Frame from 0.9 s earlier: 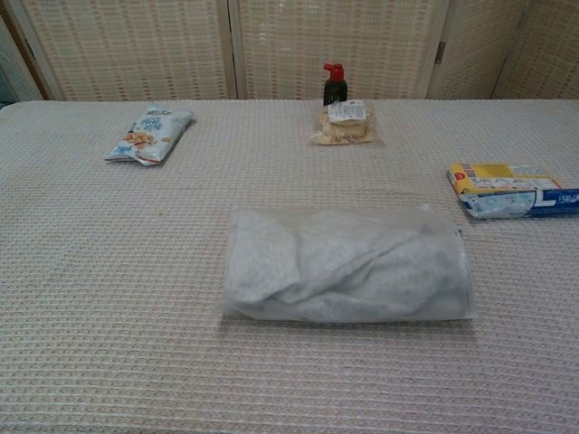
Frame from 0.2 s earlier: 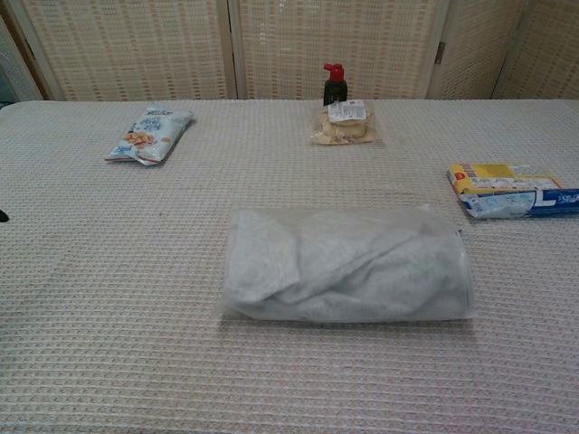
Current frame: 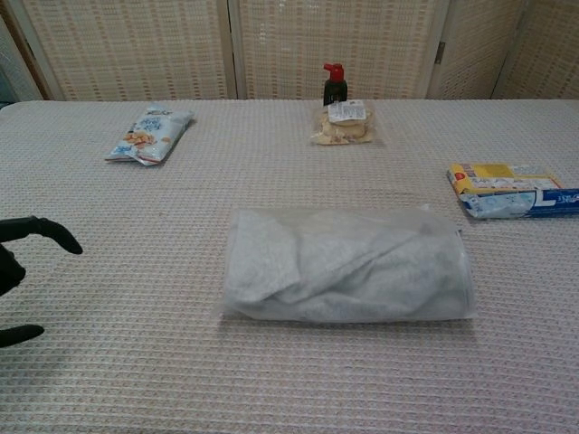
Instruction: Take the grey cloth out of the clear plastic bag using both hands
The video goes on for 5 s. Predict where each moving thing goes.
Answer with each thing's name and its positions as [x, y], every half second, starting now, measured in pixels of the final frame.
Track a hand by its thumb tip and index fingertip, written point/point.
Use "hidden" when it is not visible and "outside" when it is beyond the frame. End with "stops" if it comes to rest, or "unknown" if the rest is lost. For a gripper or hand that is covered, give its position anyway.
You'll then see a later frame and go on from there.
clear plastic bag: [348, 264] [348, 264] [348, 264] [348, 264] [348, 266] [346, 266] [342, 266] [340, 265] [332, 264] [270, 249] [167, 209]
grey cloth: [347, 267] [347, 267] [347, 267] [347, 267] [347, 269] [345, 269] [342, 268] [340, 267] [333, 266] [386, 275] [455, 262]
left robot hand: [43, 329]/[81, 252] [131, 328]/[141, 282] [204, 325]/[215, 286] [227, 319]/[235, 290] [228, 305]/[227, 298] [225, 305]/[224, 297] [221, 296]/[219, 289] [217, 289]/[215, 281] [209, 273]/[207, 267] [140, 231]/[141, 224] [44, 198]/[44, 192]
right robot hand: outside outside outside outside outside outside [469, 250]/[456, 225] [449, 252]/[435, 232] [442, 247]/[438, 237] [506, 225]/[507, 216] outside

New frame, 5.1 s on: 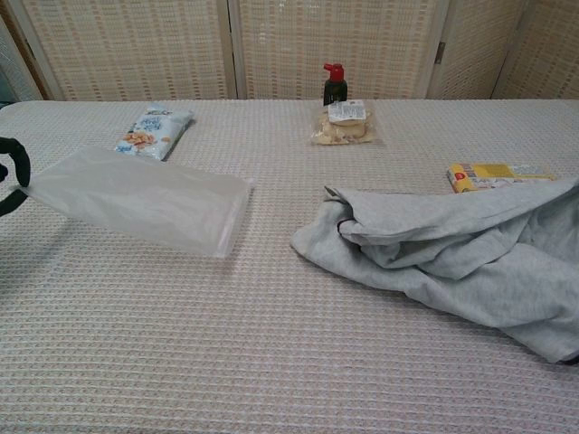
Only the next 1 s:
clear plastic bag: [147, 201] [144, 203] [154, 212]
left robot hand: [25, 192]/[24, 185] [34, 214]/[38, 196] [31, 223]/[38, 167]

